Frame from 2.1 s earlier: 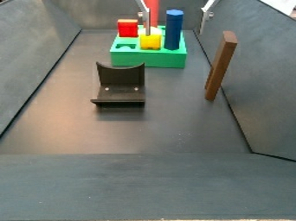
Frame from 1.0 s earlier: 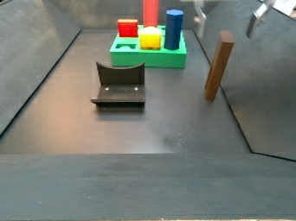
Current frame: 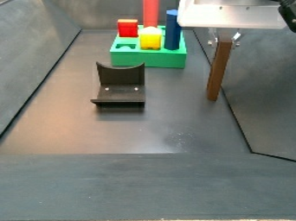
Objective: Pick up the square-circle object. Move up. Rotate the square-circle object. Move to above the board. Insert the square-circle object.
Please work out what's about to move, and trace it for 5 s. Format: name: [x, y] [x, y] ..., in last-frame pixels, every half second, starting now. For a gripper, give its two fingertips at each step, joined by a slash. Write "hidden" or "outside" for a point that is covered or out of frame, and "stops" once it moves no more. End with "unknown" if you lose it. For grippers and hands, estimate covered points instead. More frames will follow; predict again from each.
brown square-circle peg: [219, 66] [220, 67] [222, 61] [220, 43] [206, 24] [193, 14] [194, 16] [193, 28] [191, 42] [189, 56] [187, 64]
gripper: [211, 57]/[228, 57] [212, 57]/[229, 58] [211, 56]/[228, 57] [217, 35]/[236, 36] [199, 1]/[219, 2] outside outside [183, 21]/[201, 21] [180, 47]/[196, 47] [168, 48]/[204, 48] [172, 21]/[212, 22]

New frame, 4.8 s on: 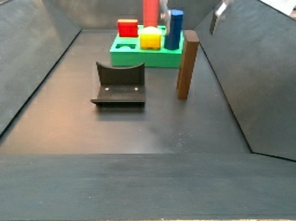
brown square-circle peg: [187, 64] [187, 64] [187, 64] [187, 64] [187, 64] [187, 64] [186, 64] [185, 60] [183, 43] [181, 20] [180, 1]
gripper: [170, 31]/[209, 32] [173, 22]/[213, 25] [175, 20]/[213, 28] [178, 19]/[209, 30] [183, 18]/[204, 32] [188, 18]/[198, 32] [187, 34]/[194, 50] [186, 51]/[188, 59] [182, 29]/[185, 36] outside/[183, 4] outside

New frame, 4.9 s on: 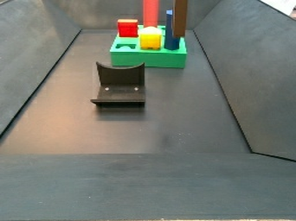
brown square-circle peg: [180, 1] [178, 0] hidden hidden hidden hidden [175, 0] [175, 0] [174, 3] [173, 5] [172, 8]

